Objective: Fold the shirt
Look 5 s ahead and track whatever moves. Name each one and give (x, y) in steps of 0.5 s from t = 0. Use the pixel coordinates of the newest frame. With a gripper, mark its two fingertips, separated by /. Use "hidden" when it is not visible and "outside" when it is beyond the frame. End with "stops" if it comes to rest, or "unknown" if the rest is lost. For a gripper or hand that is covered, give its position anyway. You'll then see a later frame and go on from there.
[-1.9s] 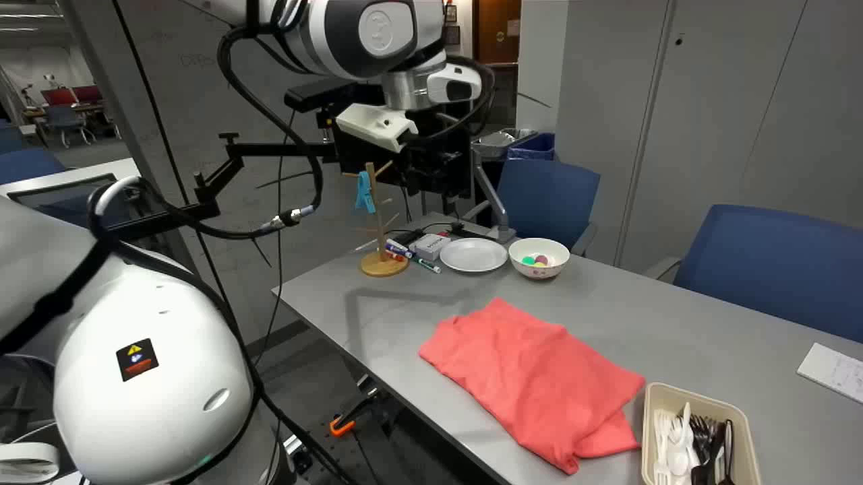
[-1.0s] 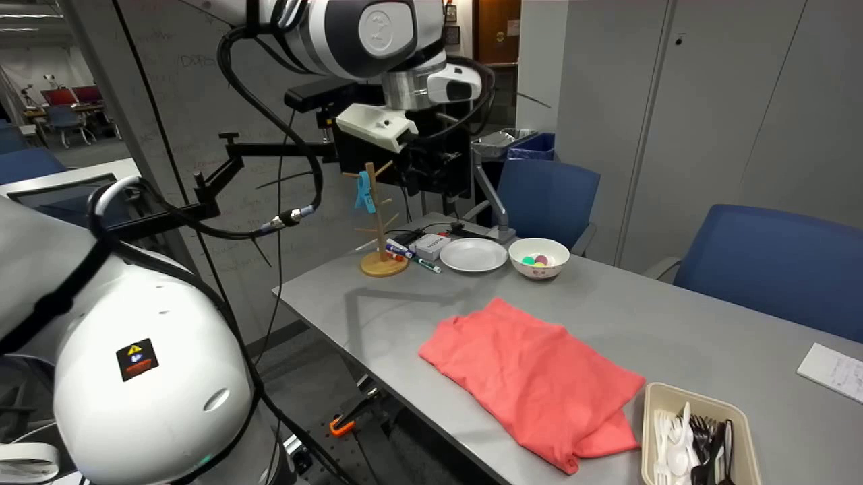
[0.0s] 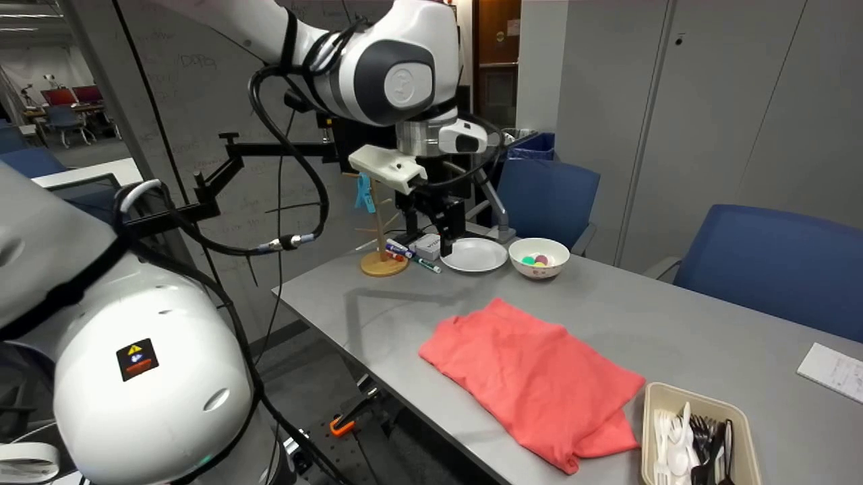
coral red shirt: (534, 380) (534, 380) (534, 380) (534, 380) (534, 380) (534, 380) (534, 380) (534, 380) (534, 380) (528, 376) (498, 359)
gripper: (446, 254)/(415, 235) (449, 290)/(418, 269) (445, 298)/(414, 277) (433, 313)/(400, 297) (440, 319)/(405, 308) (440, 323)/(405, 314) (446, 331)/(410, 327) (460, 335)/(424, 334) (459, 344)/(428, 342) (453, 345)/(442, 344) (425, 327)/(425, 327)

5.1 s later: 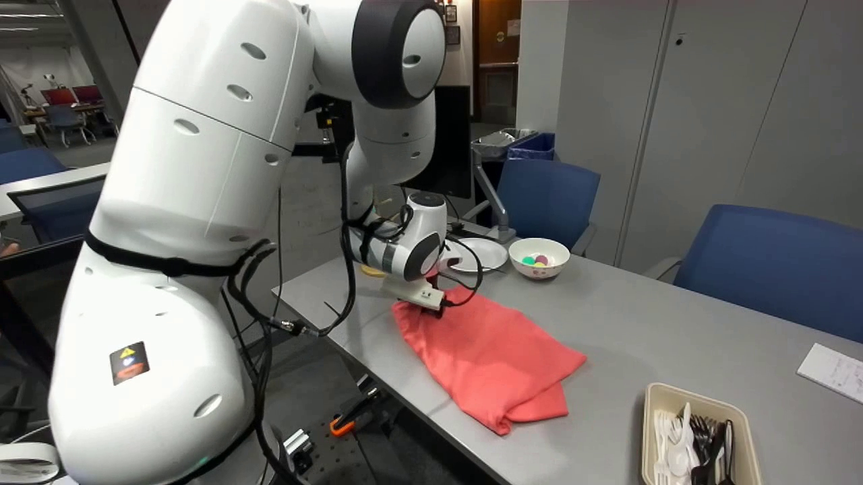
coral red shirt: (489, 354) (485, 345) (490, 353) (502, 373) (504, 383) stops
gripper: (419, 315)/(419, 315) (434, 282)/(434, 282) (454, 313)/(454, 313) (494, 338)/(490, 336) (506, 342)/(477, 334) (483, 348)/(444, 336) (466, 358)/(428, 344) (466, 356)/(428, 344) (486, 335)/(445, 331) (509, 337)/(469, 336) (513, 348)/(474, 347)

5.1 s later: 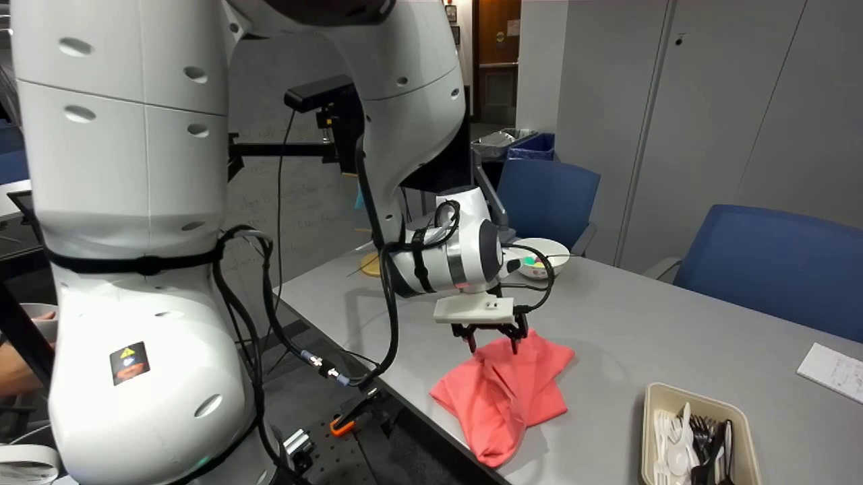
gripper: (513, 349)/(474, 348) (505, 362)/(489, 362) (510, 353)/(507, 353) (546, 340)/(538, 341) (555, 340)/(525, 342) (518, 343)/(479, 343) (482, 336)/(443, 330) (483, 327)/(445, 319) (481, 329)/(444, 321) (487, 301)/(447, 296) (495, 255)/(450, 254)

